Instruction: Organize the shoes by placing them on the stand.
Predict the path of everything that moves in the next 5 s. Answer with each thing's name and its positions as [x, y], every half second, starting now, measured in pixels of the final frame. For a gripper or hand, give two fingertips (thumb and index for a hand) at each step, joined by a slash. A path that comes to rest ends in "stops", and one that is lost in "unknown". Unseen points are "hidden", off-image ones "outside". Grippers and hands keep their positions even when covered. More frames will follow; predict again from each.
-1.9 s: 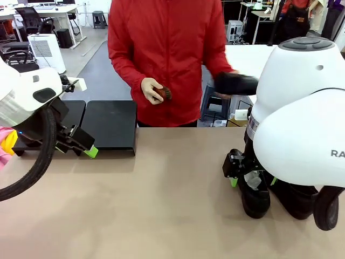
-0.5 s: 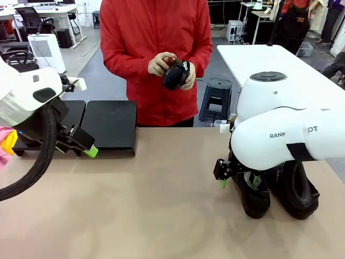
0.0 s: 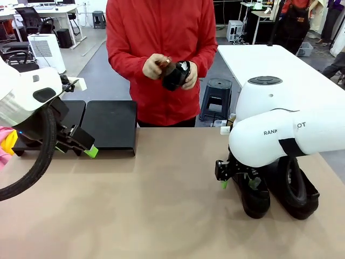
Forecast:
black leather shoe: [250, 185] [250, 184] [248, 177] [238, 172] [190, 185] [174, 195] [170, 197] stops
black leather shoe: [176, 76] [183, 74] [185, 71] [185, 68] [188, 67] [196, 74] [196, 76] [194, 77] stops
brown wooden shoe brush: [165, 67] [176, 62] [175, 60] [171, 61] [169, 59] [174, 67] [176, 69] [177, 69] [171, 74] [171, 75] [175, 72]
hand on the left: [166, 59]/[161, 72] [181, 56]/[174, 67] [180, 54]/[173, 67] [173, 56]/[168, 69] [170, 57]/[166, 70] [177, 66]/[167, 73] [182, 67]/[171, 74] [185, 66]/[175, 73] [181, 73]/[171, 77] [177, 71]/[173, 80] [176, 65]/[176, 77]
hand on the right: [191, 64]/[186, 81] [197, 64]/[191, 81] [199, 65]/[191, 80] [199, 66]/[191, 78] [200, 65]/[199, 77] [206, 61]/[202, 73] [203, 63]/[203, 75] [198, 66]/[203, 79] [198, 65]/[201, 79] [202, 66]/[201, 82] [205, 65]/[202, 82]
robot's left gripper: [94, 154]/[69, 149] [94, 154]/[69, 149] [94, 154]/[69, 149] [94, 154]/[69, 149] [94, 154]/[69, 148] [94, 154]/[69, 148] [94, 154]/[69, 148] [94, 154]/[69, 148] [94, 154]/[69, 148] [95, 154]/[70, 148] [133, 164]/[104, 161]
robot's right gripper: [246, 185]/[224, 186] [240, 186]/[232, 186] [242, 186]/[241, 186] [231, 170]/[230, 170] [175, 188]/[174, 188] [162, 197]/[160, 197] [169, 195]/[153, 195] [175, 192]/[145, 190] [176, 193]/[146, 192] [180, 192]/[149, 190] [228, 174]/[196, 165]

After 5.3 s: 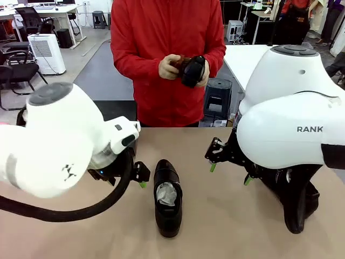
black leather shoe: [168, 198] [168, 198] [168, 198] [168, 198] [168, 198] [168, 198] [169, 199] [149, 182] [88, 133] [43, 108] [52, 103]
black leather shoe: [194, 71] [195, 66] [203, 63] [208, 62] [210, 66] [213, 67] [214, 57] [214, 57] [215, 63] [207, 72] [209, 79]
brown wooden shoe brush: [180, 65] [181, 57] [186, 57] [189, 58] [189, 62] [181, 64] [182, 59] [185, 63] [184, 66] [190, 62] [194, 67]
hand on the left: [180, 57]/[178, 71] [182, 51]/[180, 66] [189, 52]/[185, 65] [193, 53]/[190, 64] [191, 54]/[194, 63] [181, 56]/[184, 65] [182, 51]/[187, 60] [187, 55]/[191, 64] [187, 58]/[188, 67] [198, 53]/[191, 66] [204, 57]/[195, 69]
hand on the right: [205, 61]/[202, 79] [207, 67]/[201, 77] [214, 65]/[207, 78] [219, 64]/[210, 80] [220, 66]/[210, 83] [222, 62]/[220, 85] [222, 58]/[222, 77] [222, 57]/[223, 76] [225, 59]/[230, 78] [218, 59]/[225, 83] [207, 64]/[230, 80]
robot's left gripper: [143, 183]/[116, 180] [150, 196]/[121, 194] [158, 197]/[129, 195] [162, 194]/[134, 194] [164, 199]/[138, 198] [161, 201]/[149, 201] [158, 201]/[157, 201] [141, 187]/[139, 187] [67, 134]/[65, 134] [27, 112]/[26, 112] [40, 108]/[39, 108]

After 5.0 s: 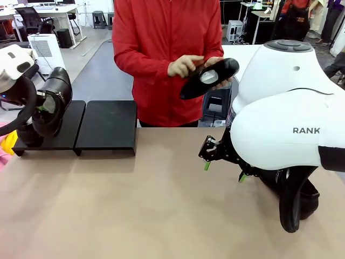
black leather shoe: [52, 103] [51, 103] [59, 109] [63, 110] [63, 114] [63, 118] stops
black leather shoe: [209, 79] [204, 79] [212, 77] [220, 68] [214, 62] [212, 62] [211, 67] [205, 77] [202, 81] [214, 79] [210, 77]
brown wooden shoe brush: [194, 67] [204, 59] [199, 64] [187, 77] [190, 68] [192, 62] [191, 63] [192, 68] [200, 68] [191, 83] [198, 79]
hand on the left: [204, 57]/[195, 69] [215, 50]/[206, 63] [209, 56]/[201, 68] [190, 71]/[188, 82] [193, 60]/[197, 70] [196, 54]/[199, 63] [197, 57]/[192, 70] [202, 59]/[193, 71] [210, 59]/[201, 71] [197, 76]/[191, 86] [201, 71]/[200, 82]
hand on the right: [207, 64]/[230, 80] [217, 58]/[227, 80] [220, 57]/[230, 81] [221, 59]/[232, 80] [219, 59]/[222, 78] [215, 61]/[217, 80] [214, 62]/[220, 83] [211, 62]/[226, 83] [215, 62]/[225, 79] [209, 62]/[230, 80] [199, 61]/[217, 81]
robot's left gripper: [40, 108]/[39, 108] [39, 109]/[37, 109] [48, 114]/[47, 114] [53, 116]/[52, 116] [54, 117]/[48, 117] [57, 115]/[39, 114] [60, 115]/[37, 114] [60, 115]/[37, 114] [60, 115]/[37, 114] [61, 115]/[38, 114] [58, 114]/[34, 113]

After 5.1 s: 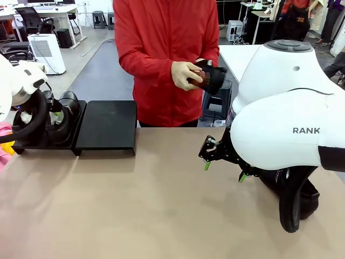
black leather shoe: [209, 76] [211, 74] [211, 75] [210, 77] [236, 103] [280, 144] [316, 177] [318, 180] stops
brown wooden shoe brush: [199, 78] [194, 67] [178, 74] [161, 80] [160, 86] [170, 93] [177, 99] [177, 102] [171, 99] [162, 93] [156, 92]
hand on the left: [202, 70]/[202, 81] [196, 59]/[197, 66] [179, 65]/[180, 74] [162, 72]/[164, 83] [161, 79]/[162, 91] [172, 86]/[171, 98] [180, 93]/[178, 105] [179, 96]/[177, 108] [173, 93]/[171, 106] [162, 87]/[163, 100] [155, 86]/[157, 99]
hand on the right: [197, 60]/[215, 81] [199, 57]/[215, 77] [202, 58]/[208, 80] [204, 59]/[202, 84] [229, 82]/[227, 105] [270, 119]/[273, 137] [301, 148]/[309, 161] [298, 144]/[306, 158] [266, 135]/[273, 145] [216, 122]/[220, 127] [199, 116]/[202, 120]
robot's left gripper: [57, 113]/[33, 112] [55, 112]/[28, 110] [75, 129]/[49, 121] [79, 142]/[55, 133] [97, 154]/[74, 144] [98, 171]/[74, 162] [102, 172]/[78, 163] stops
robot's right gripper: [239, 180]/[208, 167] [239, 180]/[208, 167] [239, 180]/[208, 167] [239, 180]/[208, 167] [239, 180]/[208, 168] [256, 180]/[221, 176] [280, 163]/[248, 170] [279, 164]/[247, 171] [283, 165]/[251, 173] [308, 163]/[278, 168] [309, 155]/[281, 161]

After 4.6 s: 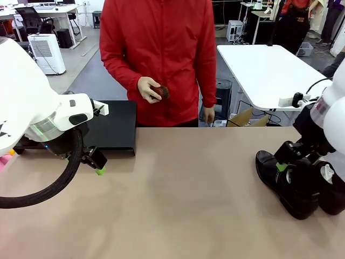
black leather shoe: [287, 185] [287, 185] [287, 185] [287, 185] [287, 185] [287, 185] [287, 185] [287, 185] [286, 186] [285, 185] [254, 194]
brown wooden shoe brush: [160, 92] [155, 92] [149, 91] [147, 92] [149, 91] [150, 92] [151, 92] [153, 93] [154, 94] stops
hand on the left: [160, 86]/[161, 99] [154, 86]/[156, 99] [149, 86]/[149, 99] [147, 87]/[146, 100] [149, 86]/[147, 99] [150, 87]/[148, 100] [151, 87]/[149, 100] [153, 89]/[151, 101] [155, 90]/[153, 103] stops
hand on the right: [206, 120]/[210, 123] [199, 117]/[202, 121] [200, 122]/[205, 125] [201, 124]/[206, 127] [201, 124]/[206, 127] [202, 124]/[207, 128] [203, 125]/[208, 128] stops
robot's right gripper: [310, 161]/[281, 166] [306, 155]/[281, 160] [298, 154]/[278, 158] [302, 156]/[282, 161] [324, 167]/[304, 172] [318, 179]/[300, 185] [312, 184]/[295, 189] [306, 186]/[294, 189] [301, 188]/[300, 188] [300, 186]/[299, 186] [273, 196]/[271, 196]

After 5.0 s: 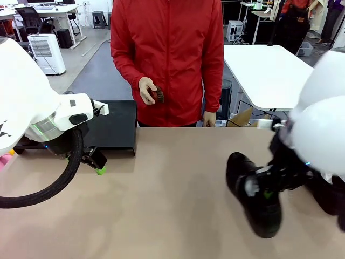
black leather shoe: [254, 194] [203, 190] [196, 186] [187, 186] [178, 192] stops
robot's left gripper: [102, 172]/[78, 162] [102, 172]/[78, 162] [102, 172]/[78, 162] [102, 172]/[78, 162] [102, 172]/[78, 162] [102, 172]/[78, 162] [102, 171]/[78, 162] [102, 171]/[78, 162] [105, 172]/[80, 163] [153, 201]/[125, 189] [168, 209]/[140, 198]
robot's right gripper: [273, 196]/[271, 196] [218, 197]/[216, 196] [215, 196]/[213, 196] [196, 193]/[195, 193] [191, 198]/[187, 198] [198, 199]/[180, 195] [207, 200]/[178, 195] [206, 199]/[178, 195] [222, 186]/[192, 179] [259, 168]/[233, 152] [263, 172]/[237, 156]

